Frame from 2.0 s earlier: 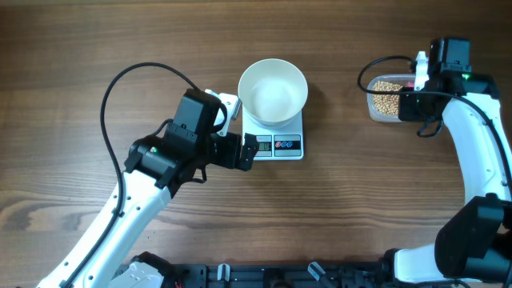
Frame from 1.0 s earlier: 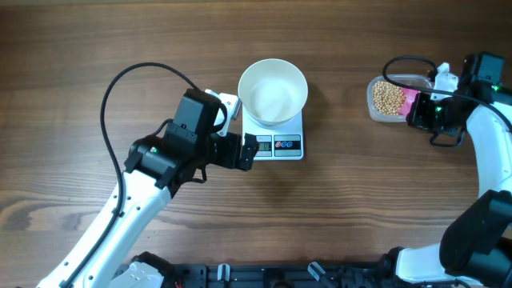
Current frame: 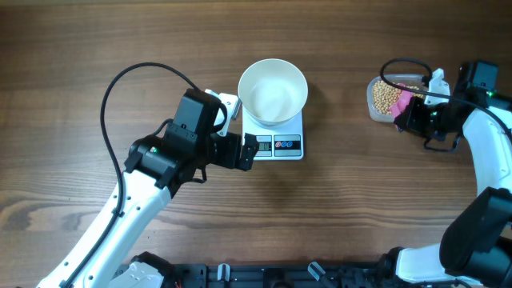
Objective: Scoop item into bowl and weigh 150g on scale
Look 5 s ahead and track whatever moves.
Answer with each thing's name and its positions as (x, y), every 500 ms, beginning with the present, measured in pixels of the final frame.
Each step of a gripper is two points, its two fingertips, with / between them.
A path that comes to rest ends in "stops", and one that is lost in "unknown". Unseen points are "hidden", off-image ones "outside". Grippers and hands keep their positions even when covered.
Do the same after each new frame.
pink scoop: (402, 103) (403, 101) (403, 100) (403, 100) (401, 100) (404, 97) (415, 97) (414, 97) (421, 90) (421, 76) (374, 70)
robot's right gripper: (397, 121)/(397, 121) (403, 118)/(404, 119) (402, 118)/(403, 118) (401, 118)/(401, 118) (399, 121)/(400, 121) (402, 116)/(402, 117) (418, 118)/(418, 119) (419, 122)/(419, 122) (430, 117)/(430, 117) (437, 105)/(437, 105) (384, 101)/(384, 101)

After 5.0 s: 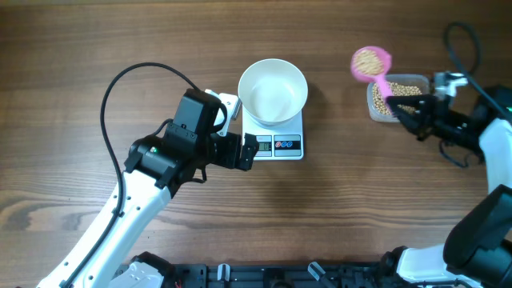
pink scoop: (374, 70) (323, 53) (299, 66) (291, 72) (288, 74) (285, 72) (282, 68) (313, 58) (420, 64) (418, 82) (413, 98)
robot's right gripper: (384, 101)/(384, 101) (340, 83)/(341, 83) (317, 90)/(318, 90) (307, 95)/(307, 95) (308, 93)/(308, 92) (311, 90)/(311, 90) (305, 86)/(305, 86) (334, 77)/(334, 77) (426, 88)/(426, 88) (428, 105)/(429, 105) (421, 119)/(421, 119)

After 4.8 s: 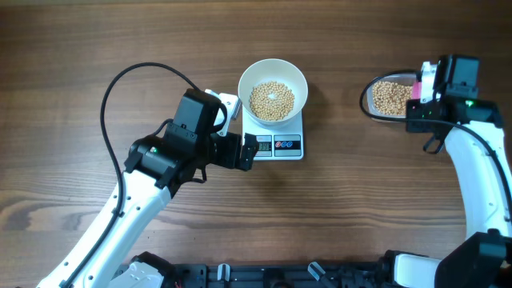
pink scoop: (417, 94) (408, 105) (399, 101) (395, 98) (394, 98) (401, 98) (411, 96) (415, 88) (387, 84) (298, 87) (288, 80)
robot's right gripper: (424, 115)/(424, 115) (412, 125)/(412, 125) (397, 122)/(397, 122) (391, 115)/(391, 115) (396, 117)/(396, 117) (400, 126)/(401, 126) (419, 122)/(419, 122) (426, 115)/(426, 115) (397, 111)/(397, 112) (319, 108)/(319, 108) (295, 98)/(295, 98)

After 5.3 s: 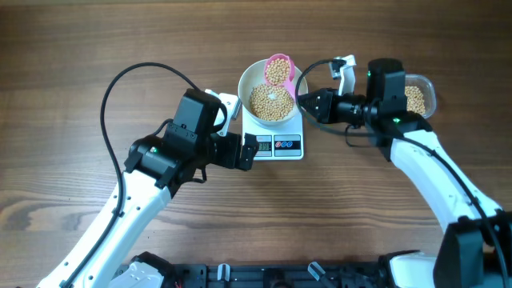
pink scoop: (282, 75) (278, 81) (281, 80) (286, 77) (287, 75) (294, 74) (362, 80) (430, 87) (418, 97) (409, 100) (401, 101)
robot's right gripper: (300, 99)/(301, 99) (294, 103)/(294, 103) (301, 98)/(301, 98) (304, 94)/(305, 94) (299, 95)/(299, 95) (312, 89)/(312, 89) (396, 77)/(397, 77) (434, 105)/(434, 105) (427, 111)/(427, 111) (409, 116)/(409, 116) (399, 118)/(399, 118)

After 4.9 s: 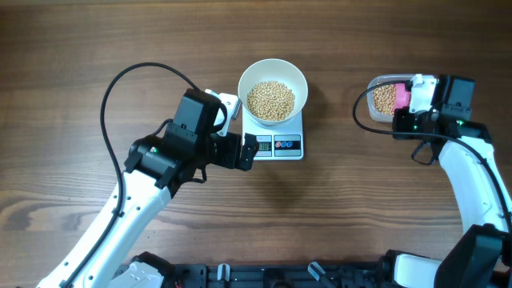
pink scoop: (402, 101) (400, 102) (404, 101) (408, 99) (414, 94) (394, 92) (347, 89) (309, 68) (308, 65) (303, 66) (287, 68)
robot's right gripper: (400, 118)/(400, 118) (399, 117)/(399, 117) (408, 118)/(408, 119) (423, 117)/(423, 117) (432, 114)/(432, 114) (423, 116)/(423, 117) (370, 109)/(370, 109) (335, 86)/(335, 86) (333, 82)/(333, 82) (332, 80)/(332, 81) (308, 87)/(308, 87)

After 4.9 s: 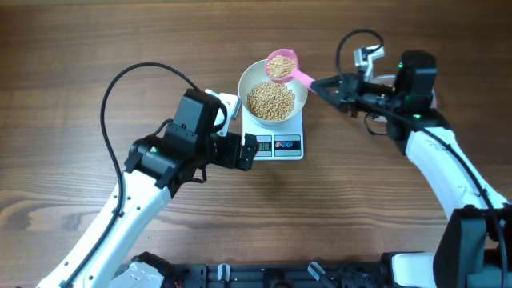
pink scoop: (287, 69) (285, 66) (286, 65) (287, 64) (291, 66) (300, 70) (292, 79) (288, 78) (288, 72) (284, 71) (279, 73)
robot's right gripper: (313, 85)/(313, 85) (309, 83)/(309, 83) (310, 82)/(310, 82) (310, 82)/(310, 82) (312, 81)/(312, 81) (320, 87)/(320, 87) (316, 91)/(316, 91) (309, 91)/(309, 91) (313, 83)/(313, 83) (304, 87)/(304, 87) (299, 88)/(299, 88)

